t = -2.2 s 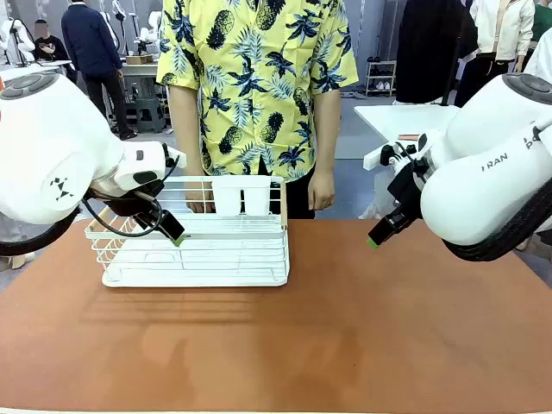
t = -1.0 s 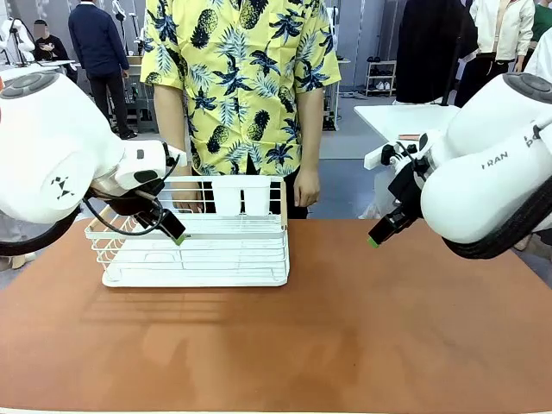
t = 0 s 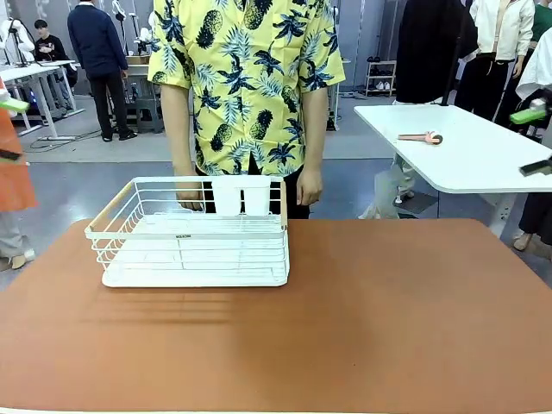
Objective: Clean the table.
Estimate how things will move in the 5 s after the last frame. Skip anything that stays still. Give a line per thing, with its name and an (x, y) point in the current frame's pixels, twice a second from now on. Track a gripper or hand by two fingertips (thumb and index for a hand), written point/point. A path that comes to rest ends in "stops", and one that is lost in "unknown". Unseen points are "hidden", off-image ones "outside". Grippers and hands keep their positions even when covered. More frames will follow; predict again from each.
pink lint roller: (422, 136) (422, 136) (422, 136) (422, 136) (422, 136) (422, 136) (423, 136) (403, 121) (342, 110) (315, 119) (350, 144)
hand on the left: (201, 204)/(196, 210) (203, 204)/(197, 209) (205, 204)/(199, 209) (205, 204)/(199, 209) (210, 206)/(204, 212) (259, 199)/(251, 207) (318, 183)/(310, 191) (373, 134)/(365, 145) (343, 112)/(342, 121) (305, 121)/(306, 129) (241, 170)/(239, 178)
hand on the right: (298, 204)/(304, 205) (299, 204)/(305, 205) (299, 204)/(305, 205) (299, 203)/(305, 204) (315, 184)/(322, 189) (363, 143)/(372, 148) (402, 130)/(411, 131) (402, 110)/(409, 114) (354, 92)/(352, 100) (319, 113)/(311, 124) (352, 140)/(343, 152)
robot's left gripper: (30, 117)/(26, 162) outside outside stops
robot's right gripper: (520, 170)/(513, 123) outside outside stops

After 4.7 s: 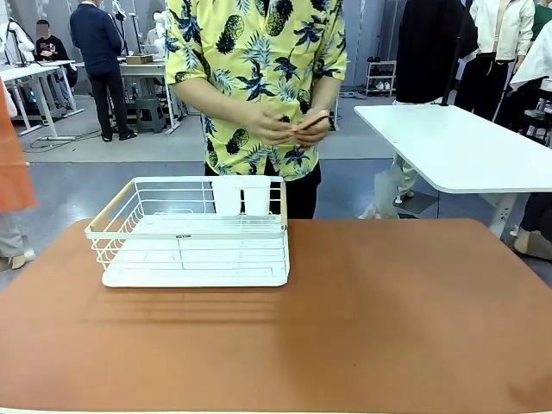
pink lint roller: (309, 124) (378, 157) (391, 161) (395, 161) (400, 161) (405, 160) (406, 161) (408, 162) stops
hand on the left: (292, 126)/(292, 134) (208, 200)/(203, 207) (216, 206)/(210, 213) (213, 206)/(208, 213) (210, 206)/(205, 212) stops
hand on the right: (306, 125)/(298, 136) (382, 149)/(373, 163) (396, 155)/(386, 169) (400, 155)/(391, 168) (403, 154)/(396, 167) (407, 154)/(401, 166) (409, 154)/(402, 167) (410, 155)/(404, 168) stops
robot's right gripper: outside outside outside outside (536, 162)/(511, 115) (480, 170)/(459, 124) (455, 180)/(439, 134) (444, 176)/(431, 131) (432, 174)/(423, 136) (429, 163)/(425, 147) (427, 158)/(426, 153)

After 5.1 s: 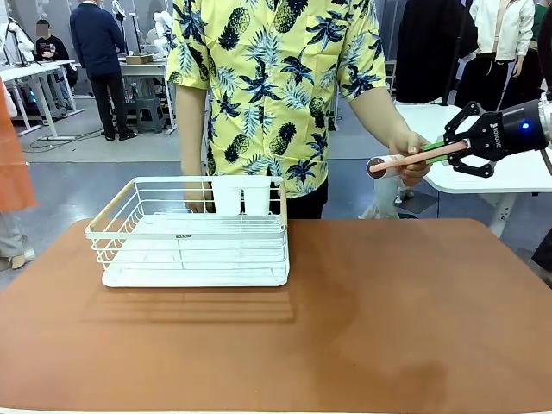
pink lint roller: (411, 160) (411, 160) (411, 160) (411, 160) (411, 160) (411, 160) (411, 160) (410, 160) (410, 160) (409, 160) (388, 170)
white wire dish rack: (193, 234) (193, 234) (193, 234) (193, 234) (193, 234) (204, 208) (217, 166) (226, 142) (231, 137) (236, 132) (247, 130)
hand on the left: (208, 206)/(202, 212) (206, 206)/(200, 212) (205, 206)/(199, 212) (203, 207)/(197, 213) (109, 204)/(116, 211) (113, 173)/(127, 191) (135, 140)/(144, 162) (154, 124)/(158, 146) (162, 122)/(167, 143) (171, 119)/(176, 140) (183, 118)/(186, 139)
hand on the right: (413, 153)/(406, 167) (416, 159)/(411, 180) (339, 201)/(342, 207) (334, 207)/(337, 212) (299, 199)/(307, 228) (305, 187)/(310, 219) (312, 160)/(320, 189) (312, 141)/(322, 166) (307, 135)/(316, 157) (301, 128)/(309, 148) (307, 126)/(314, 144)
robot's right gripper: (428, 160)/(425, 151) (428, 161)/(426, 151) (428, 161)/(426, 151) (428, 161)/(426, 151) (428, 161)/(426, 151) (428, 161)/(426, 151) (428, 161)/(426, 151) (428, 161)/(426, 151) (428, 161)/(426, 151) (428, 161)/(426, 151) (409, 152)/(404, 144)

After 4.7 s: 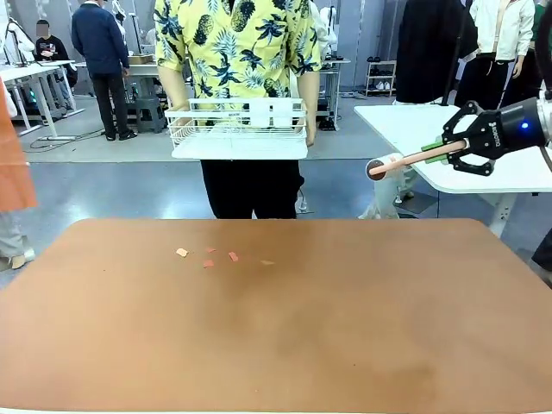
pink lint roller: (409, 160) (374, 176) (338, 192) (313, 207) (294, 221) (276, 236) (268, 243) (267, 246) (260, 247) (234, 249) (212, 250)
white wire dish rack: (238, 130) (253, 129) (268, 128) (274, 128) (273, 129) (273, 130) stops
hand on the left: (174, 118)/(179, 139) (189, 117)/(191, 138) (204, 117)/(202, 138) (210, 117)/(207, 138) (210, 118)/(207, 139) stops
hand on the right: (299, 126)/(307, 144) (312, 126)/(319, 143) (324, 126)/(332, 143) (329, 126)/(336, 143) (329, 127)/(335, 143) stops
robot's right gripper: (426, 159)/(424, 149) (376, 160)/(371, 153) (342, 189)/(337, 183) (341, 190)/(336, 184) (320, 210)/(315, 204) (286, 227)/(280, 222) (284, 234)/(279, 229) (284, 239)/(278, 234) (277, 241)/(272, 236) (251, 244)/(246, 238) (235, 248)/(230, 241)

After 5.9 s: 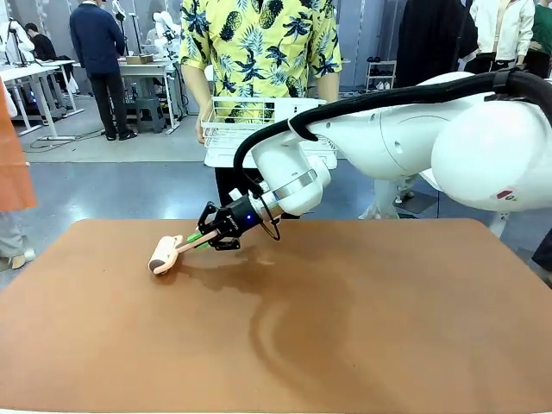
pink lint roller: (177, 252) (192, 238) (207, 225) (273, 209) (338, 193) (393, 187) (432, 194) (448, 199) stops
white wire dish rack: (271, 134) (271, 134) (272, 134) (274, 134) (276, 134) (277, 134) (276, 134) (277, 136) (277, 145) (274, 167) (266, 213)
red paper scrap: hidden hidden hidden hidden hidden (373, 186) (410, 193) (425, 197) stops
red paper scrap: hidden hidden (188, 233) (257, 220) (325, 207) (381, 203) (418, 211) (433, 215) stops
hand on the left: (206, 122)/(204, 142) (207, 122)/(204, 142) (207, 122)/(204, 142) (209, 122)/(206, 143) (211, 122)/(208, 143) (212, 122)/(209, 143) (212, 122)/(209, 144) (212, 124)/(209, 145) (212, 134)/(210, 154) (205, 155)/(204, 173) (179, 198)/(178, 214)
hand on the right: (326, 129)/(332, 145) (326, 129)/(332, 145) (327, 129)/(333, 145) (328, 128)/(334, 145) (330, 128)/(336, 145) (330, 128)/(336, 145) (330, 128)/(336, 145) (331, 129)/(337, 146) (337, 137)/(342, 156) (345, 157)/(348, 175) (354, 200)/(356, 216)
robot's right gripper: (195, 250)/(190, 244) (202, 245)/(196, 239) (224, 216)/(217, 211) (276, 191)/(268, 188) (341, 179)/(332, 179) (425, 165)/(416, 165) (463, 179)/(452, 179) stops

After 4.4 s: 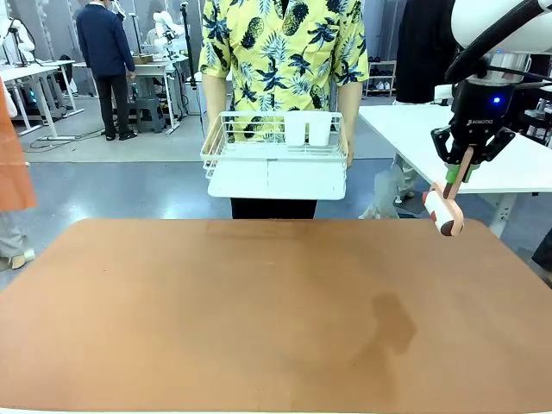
pink lint roller: (448, 199) (448, 199) (448, 199) (448, 199) (448, 200) (450, 203) (453, 207) (451, 209) (431, 209) (427, 216) (426, 228)
white wire dish rack: (276, 157) (266, 205) (269, 241) stops
red paper scrap: (425, 198) (425, 198) (425, 198) (425, 198) (428, 199) (441, 209) (454, 219) (461, 226) (444, 222) (439, 229) (437, 239)
red paper scrap: (433, 216) (433, 216) (433, 216) (433, 216) (434, 217) (442, 221) (449, 226) (449, 228) (424, 224) (416, 229) (414, 239)
red paper scrap: hidden hidden hidden hidden hidden hidden hidden hidden (430, 224) (428, 232) (426, 241)
hand on the left: (211, 145)/(210, 164) (180, 194)/(179, 210) (172, 216)/(173, 228) (197, 197)/(193, 206) (224, 201)/(218, 207) (223, 205)/(216, 211) (221, 210)/(215, 215) (220, 213)/(214, 218) stops
hand on the right: (343, 148)/(347, 166) (350, 195)/(352, 211) (369, 219)/(373, 234) (362, 208)/(370, 217) (359, 210)/(366, 217) (346, 206)/(352, 213) (333, 202)/(339, 210) (322, 198)/(327, 207) stops
robot's right gripper: (463, 180)/(452, 180) (463, 180)/(452, 180) (463, 180)/(452, 180) (463, 180)/(452, 180) (463, 180)/(452, 180) (463, 180)/(452, 180) (469, 186)/(458, 184) (462, 194)/(454, 189) (437, 196)/(434, 189) (436, 208)/(434, 201) (433, 221)/(431, 214)

